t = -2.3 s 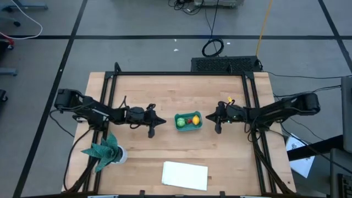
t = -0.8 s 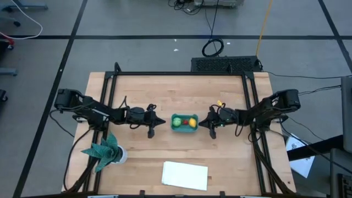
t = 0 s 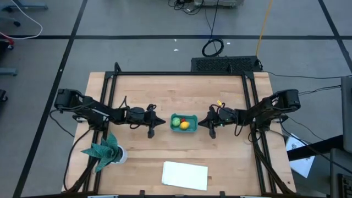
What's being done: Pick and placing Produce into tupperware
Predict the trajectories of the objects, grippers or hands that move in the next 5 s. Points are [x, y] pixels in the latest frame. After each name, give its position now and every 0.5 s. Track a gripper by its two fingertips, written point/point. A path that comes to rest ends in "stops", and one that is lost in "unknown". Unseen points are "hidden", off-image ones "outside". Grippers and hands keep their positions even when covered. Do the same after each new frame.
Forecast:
robot's left gripper: [166, 122]/[166, 122] [166, 122]/[166, 122] [166, 123]/[166, 123] [166, 123]/[166, 123] [165, 123]/[165, 123] [153, 116]/[153, 116] [144, 113]/[144, 113] [141, 113]/[141, 113] [138, 112]/[138, 112] stops
robot's right gripper: [197, 124]/[197, 124] [197, 121]/[197, 121] [195, 120]/[195, 120] [196, 120]/[196, 120] [197, 120]/[197, 120] [205, 117]/[205, 117] [210, 117]/[210, 117] [215, 116]/[215, 116] [216, 116]/[216, 116] [217, 116]/[217, 116] [217, 112]/[217, 112]

